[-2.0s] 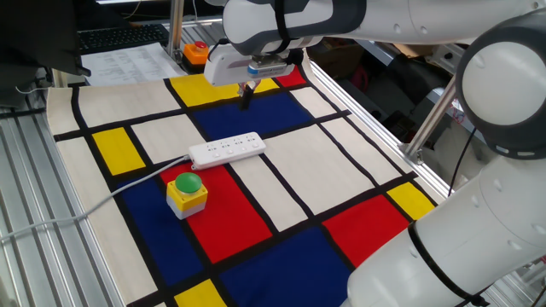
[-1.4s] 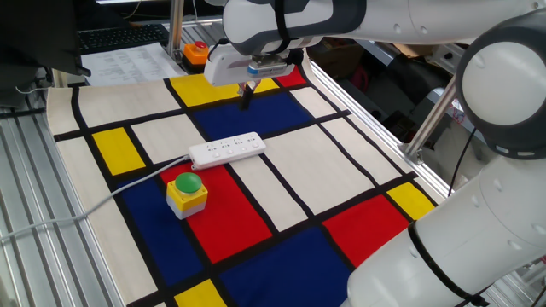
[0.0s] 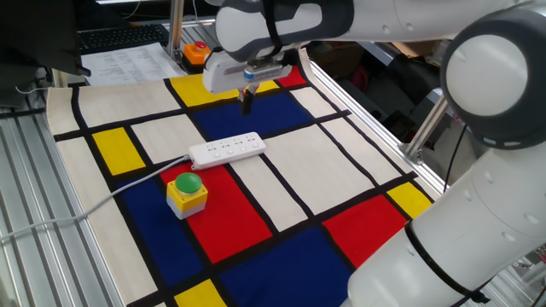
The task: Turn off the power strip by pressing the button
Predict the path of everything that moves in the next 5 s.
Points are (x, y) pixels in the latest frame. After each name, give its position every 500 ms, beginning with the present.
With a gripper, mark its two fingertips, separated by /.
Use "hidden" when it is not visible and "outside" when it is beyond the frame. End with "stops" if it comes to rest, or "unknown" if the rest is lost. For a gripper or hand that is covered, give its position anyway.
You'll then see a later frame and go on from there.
gripper: (245, 113)/(245, 113) (245, 118)/(245, 118) (245, 119)/(245, 119) (246, 119)/(246, 119) (245, 119)/(245, 119) (246, 119)/(246, 119) (247, 120)/(247, 120) (249, 121)/(249, 121) (246, 127)/(246, 127) (242, 138)/(242, 138) (242, 142)/(242, 142)

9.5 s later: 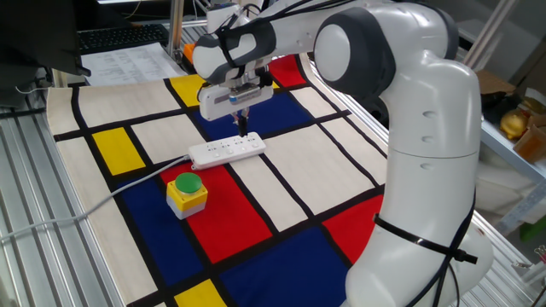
gripper: (244, 136)/(244, 136) (244, 137)/(244, 137) (246, 142)/(246, 142) (246, 144)/(246, 144) (247, 145)/(247, 145) (247, 146)/(247, 146) (246, 148)/(246, 148) (246, 148)/(246, 148) (246, 148)/(246, 148) (247, 141)/(247, 141) (246, 130)/(246, 130)

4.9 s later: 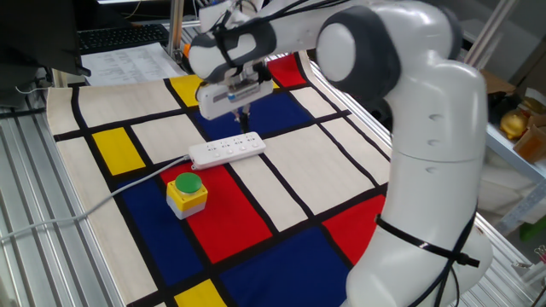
gripper: (246, 132)/(246, 132) (244, 119)/(244, 119) (244, 107)/(244, 107) (248, 100)/(248, 100) (247, 101)/(247, 101) (245, 101)/(245, 101) (245, 101)/(245, 101) (255, 106)/(255, 106) (263, 113)/(263, 113) (274, 117)/(274, 117) (270, 112)/(270, 112)

